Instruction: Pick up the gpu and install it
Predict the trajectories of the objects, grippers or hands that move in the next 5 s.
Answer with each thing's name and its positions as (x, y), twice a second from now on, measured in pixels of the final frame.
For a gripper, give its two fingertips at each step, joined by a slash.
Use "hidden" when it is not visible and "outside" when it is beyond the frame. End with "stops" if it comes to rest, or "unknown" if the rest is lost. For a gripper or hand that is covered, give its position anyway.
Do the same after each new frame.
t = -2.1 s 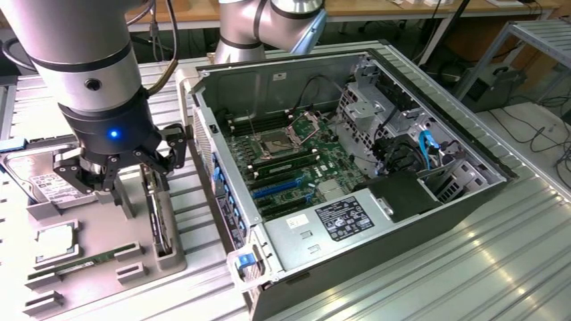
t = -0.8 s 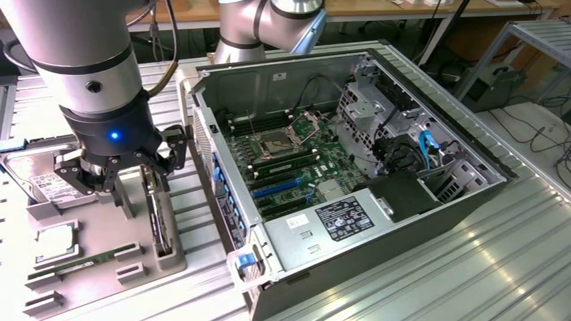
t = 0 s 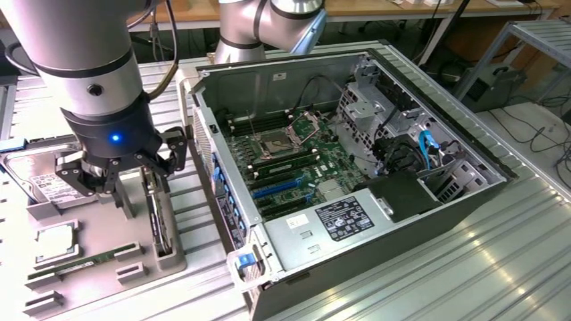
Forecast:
gripper: (165, 189)/(123, 202) (165, 190)/(123, 203) (166, 194)/(125, 206) (170, 209)/(132, 218) (163, 220)/(151, 223) (163, 220)/(151, 223) (163, 218)/(151, 221) (162, 215)/(150, 218) (161, 213)/(149, 216) stops

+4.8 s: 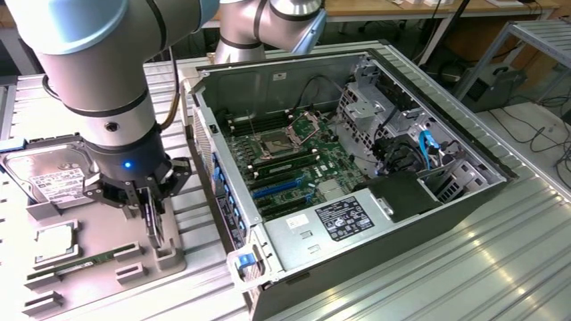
gripper: (160, 210)/(148, 213) (160, 209)/(147, 212) (160, 208)/(147, 211) (159, 207)/(146, 210) (159, 205)/(146, 208) (158, 203)/(145, 206) (157, 201)/(144, 204) (157, 200)/(144, 203) (156, 198)/(143, 201) stops

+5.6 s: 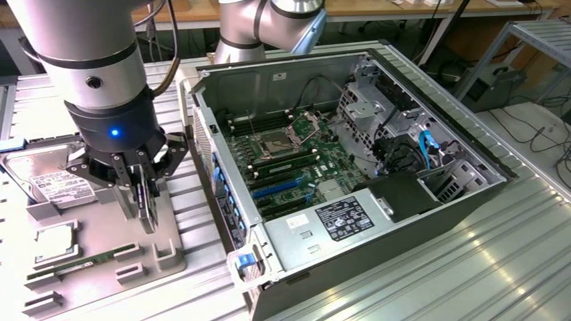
graphics card: (145, 192) (143, 190) (143, 188) (142, 186) (141, 184) (140, 182) (140, 180) (139, 178) (138, 176) (138, 173) (137, 172)
gripper: (155, 193)/(141, 196) (154, 191)/(140, 194) (153, 188)/(139, 191) (152, 186)/(138, 189) (152, 183)/(137, 186) (151, 181)/(136, 184) (150, 178)/(135, 181) (149, 176)/(134, 179) (148, 173)/(133, 176) stops

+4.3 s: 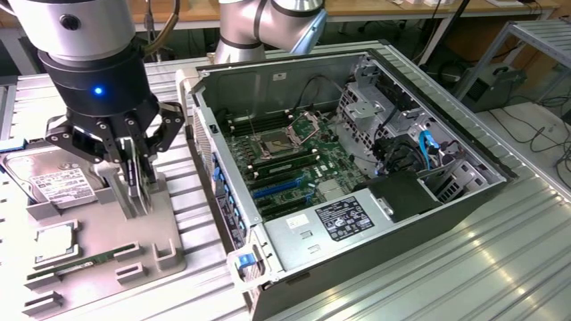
graphics card: (138, 174) (138, 172) (137, 170) (136, 167) (136, 165) (135, 162) (134, 159) (133, 156) (133, 154) (132, 151) (130, 147)
gripper: (148, 172)/(133, 175) (147, 170)/(132, 173) (147, 168)/(131, 171) (146, 165)/(130, 168) (145, 162)/(129, 165) (144, 160)/(128, 163) (143, 158)/(127, 161) (142, 155)/(126, 158) (142, 153)/(125, 156) (141, 150)/(124, 153) (140, 147)/(123, 149)

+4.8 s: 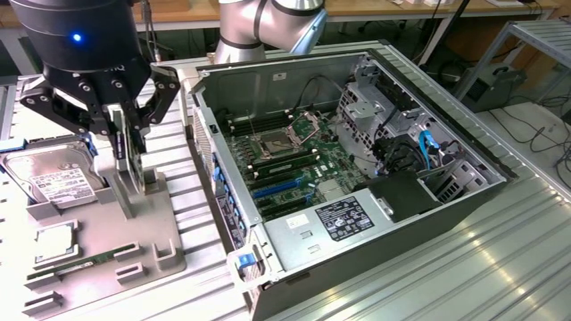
graphics card: (131, 149) (129, 143) (126, 137) (124, 132) (122, 127) (121, 124) (120, 121) (119, 118) (119, 116) (122, 115) (126, 115)
gripper: (140, 148)/(123, 151) (139, 144)/(122, 147) (137, 138)/(119, 140) (135, 132)/(117, 135) (133, 127)/(114, 129) (131, 121)/(112, 124) (130, 118)/(111, 121) (130, 118)/(111, 121) (134, 118)/(115, 120) (137, 117)/(118, 120) (141, 117)/(122, 119)

